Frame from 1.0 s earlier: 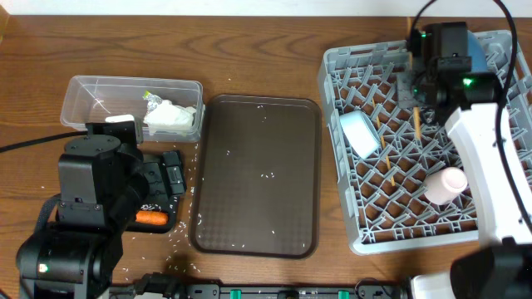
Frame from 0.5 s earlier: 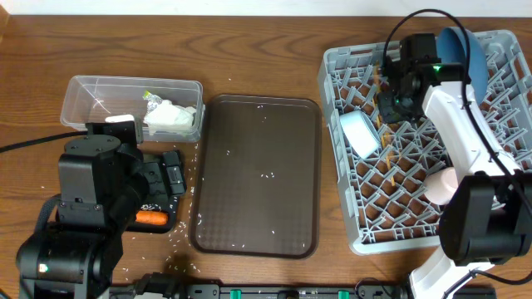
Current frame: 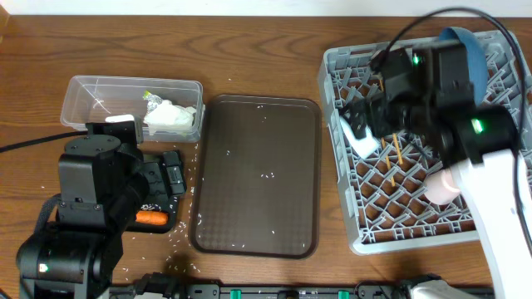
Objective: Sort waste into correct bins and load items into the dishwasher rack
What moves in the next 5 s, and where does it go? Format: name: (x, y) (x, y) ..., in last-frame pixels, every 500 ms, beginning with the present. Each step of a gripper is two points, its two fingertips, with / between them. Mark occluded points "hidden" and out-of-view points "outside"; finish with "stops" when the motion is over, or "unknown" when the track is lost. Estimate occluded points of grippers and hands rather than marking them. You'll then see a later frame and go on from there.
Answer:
left gripper: (173, 154)/(176, 194) (173, 154)/(176, 194) (173, 154)/(176, 194) (173, 154)/(176, 194) (173, 154)/(176, 194) (173, 154)/(176, 194) (160, 158)/(178, 188) (138, 164)/(181, 176) (133, 167)/(185, 172) (141, 167)/(191, 171) (149, 168)/(196, 171)
right gripper: (344, 113)/(374, 65) (364, 140)/(406, 109) (375, 164)/(424, 147) (370, 178)/(421, 165) (365, 180)/(416, 168) stops

